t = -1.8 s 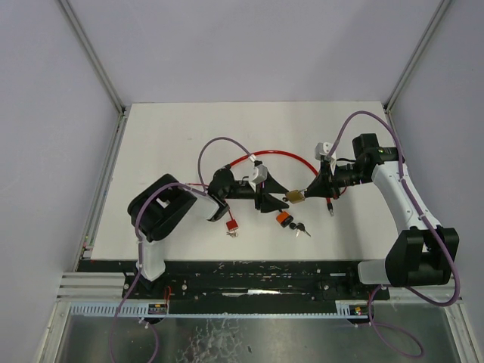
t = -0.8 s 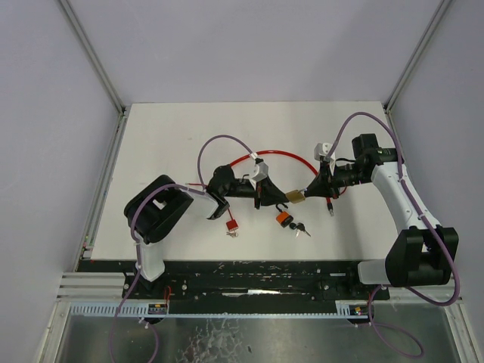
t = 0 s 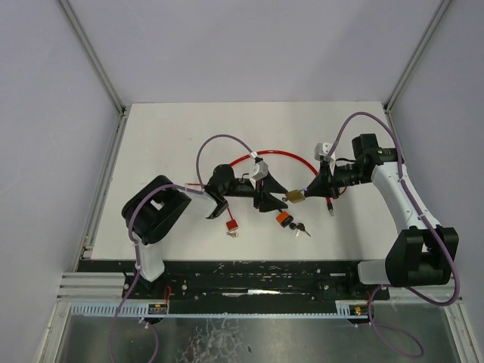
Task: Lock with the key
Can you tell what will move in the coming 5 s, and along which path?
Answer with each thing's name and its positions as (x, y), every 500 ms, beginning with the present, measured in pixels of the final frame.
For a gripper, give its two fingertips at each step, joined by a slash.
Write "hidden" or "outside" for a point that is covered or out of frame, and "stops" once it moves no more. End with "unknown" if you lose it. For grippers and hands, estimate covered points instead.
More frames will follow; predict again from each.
robot's left gripper: (288, 191)/(288, 204) (286, 193)/(286, 197) (288, 193)/(288, 197) (290, 196)/(290, 200) (290, 199)/(290, 199) (289, 199)/(289, 200) (289, 200)/(289, 201) (287, 197)/(287, 198) (285, 193)/(286, 197) (279, 184)/(280, 199) (281, 187)/(283, 201)
robot's right gripper: (305, 193)/(305, 193) (305, 193)/(305, 193) (305, 193)/(305, 193) (305, 192)/(305, 192) (305, 192)/(305, 192) (304, 193)/(304, 193) (300, 196)/(300, 189) (291, 204)/(292, 195) (290, 198)/(290, 197) (292, 201)/(292, 199) (297, 201)/(297, 199)

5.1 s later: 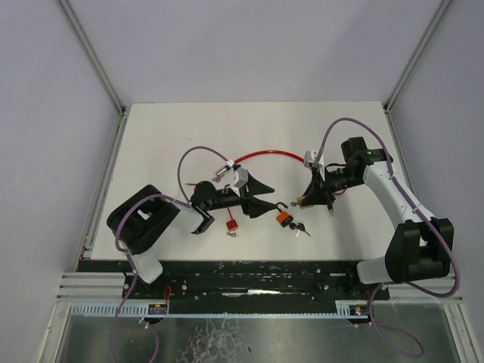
brass padlock: (306, 201) (310, 212) (310, 215) (315, 208) hidden (313, 205) (312, 199) (309, 198) (305, 197) (301, 197) (293, 203)
robot's left gripper: (276, 191)/(279, 205) (279, 212)/(285, 236) (291, 215)/(301, 241) (315, 196)/(326, 232) (307, 203)/(312, 238) (296, 201)/(302, 231) (300, 187)/(309, 215) (310, 186)/(314, 206) (310, 191)/(313, 205) (301, 192)/(304, 206) (291, 193)/(295, 208)
robot's right gripper: (301, 202)/(301, 200) (307, 215)/(306, 212) (306, 218)/(306, 215) (310, 212)/(310, 209) (310, 208)/(310, 206) (308, 204)/(309, 202) (306, 198)/(307, 196) (305, 199)/(306, 197) (303, 199)/(305, 196) (301, 204)/(307, 194) (308, 208)/(312, 191)

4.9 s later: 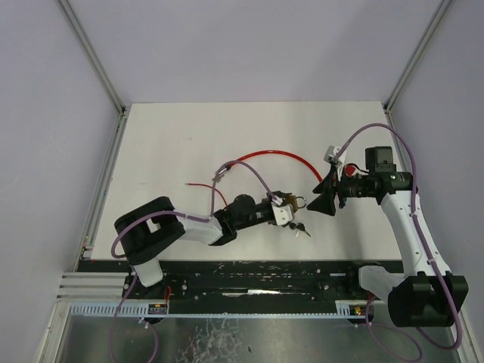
brass padlock: (293, 203) (289, 205) (296, 209) (296, 210) (297, 215) (301, 222) (302, 223) stops
black-headed keys: (299, 228) (299, 228) (299, 228) (299, 228) (301, 226) (301, 212) (301, 211) hidden hidden hidden hidden
robot's left gripper: (292, 195)/(296, 209) (293, 200)/(292, 214) (300, 209)/(295, 219) (300, 211)/(295, 220) (298, 203)/(292, 217) (281, 183)/(284, 200) (259, 164)/(272, 178) (249, 163)/(264, 175) stops
robot's right gripper: (307, 207)/(313, 192) (307, 211)/(307, 181) (303, 213)/(302, 197) (299, 211)/(298, 207) (299, 209)/(299, 209) (298, 203)/(297, 202) (302, 214)/(307, 206) (300, 230)/(307, 214) (299, 232)/(304, 218) (301, 230)/(306, 216) (301, 233)/(307, 215)

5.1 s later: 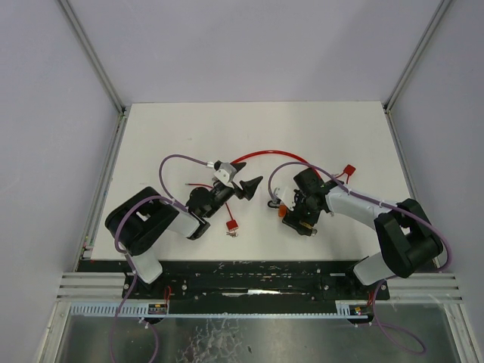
brass padlock: (305, 223) hidden (312, 222) (313, 219) (312, 216) (312, 212) (312, 208) (311, 206) (309, 206) (307, 207) (300, 205)
robot's left gripper: (246, 163)/(262, 175) (249, 165)/(264, 177) (255, 166)/(268, 179) (266, 170)/(276, 183) (276, 177)/(284, 189) (282, 180)/(288, 191) (286, 182)/(292, 193) (297, 189)/(301, 195) (305, 196)/(308, 199) (306, 199)/(306, 200) (296, 201)/(297, 202)
robot's right gripper: (301, 233)/(307, 215) (307, 228)/(312, 218) (309, 228)/(314, 218) (310, 224)/(315, 213) (307, 220)/(312, 209) (306, 215)/(311, 205) (306, 212)/(311, 200) (306, 208)/(311, 197) (307, 208)/(312, 197) (306, 207)/(311, 196) (307, 208)/(315, 189)

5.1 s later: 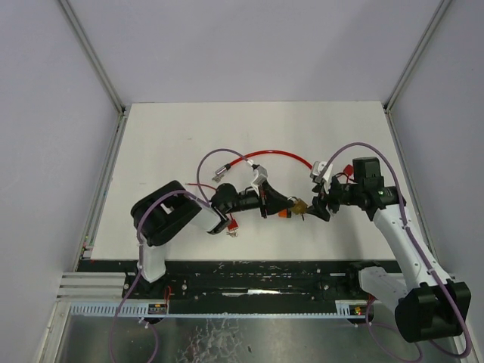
brass padlock: (298, 205) (291, 203) (301, 179) (300, 174) (295, 175) (294, 173) (295, 170) (297, 170) stops
robot's left gripper: (293, 201)/(293, 202) (285, 200)/(285, 201) (296, 174)/(295, 176) (288, 176)/(288, 178) (287, 172)/(287, 173) (289, 166)/(289, 167) (291, 163)/(290, 164) (291, 164)/(291, 165) stops
robot's right gripper: (306, 210)/(312, 191) (301, 209)/(304, 181) (312, 204)/(320, 176) (317, 204)/(324, 176) (316, 204)/(323, 179) (313, 200)/(320, 177) (313, 193)/(319, 175) (308, 189)/(313, 177) (308, 186)/(310, 178) stops

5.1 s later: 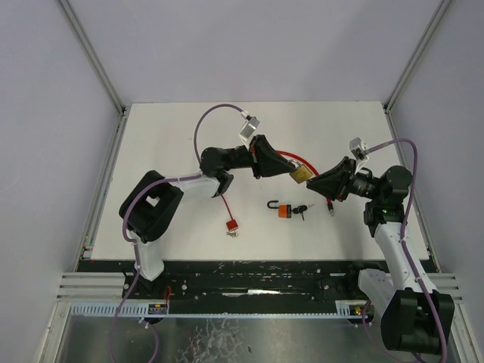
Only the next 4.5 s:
brass padlock: (299, 172) (301, 173) (302, 174) (304, 176) (305, 177) (306, 176) (308, 174) stops
robot's left gripper: (294, 165)/(294, 166) (297, 167)/(296, 168) (297, 167)/(297, 168) (301, 170)/(301, 171) (303, 167)/(301, 171) (304, 165)/(301, 174) (308, 170)/(306, 175) (308, 172)/(308, 174) (307, 173)/(306, 175) (311, 166)/(309, 171)
robot's right gripper: (307, 184)/(308, 180) (307, 184)/(307, 182) (307, 190)/(311, 173) (306, 184)/(307, 178) (306, 183)/(306, 180) (308, 180)/(309, 177) (309, 179)/(310, 176) (309, 180)/(312, 173) (310, 181)/(311, 177) (313, 175)/(313, 175)

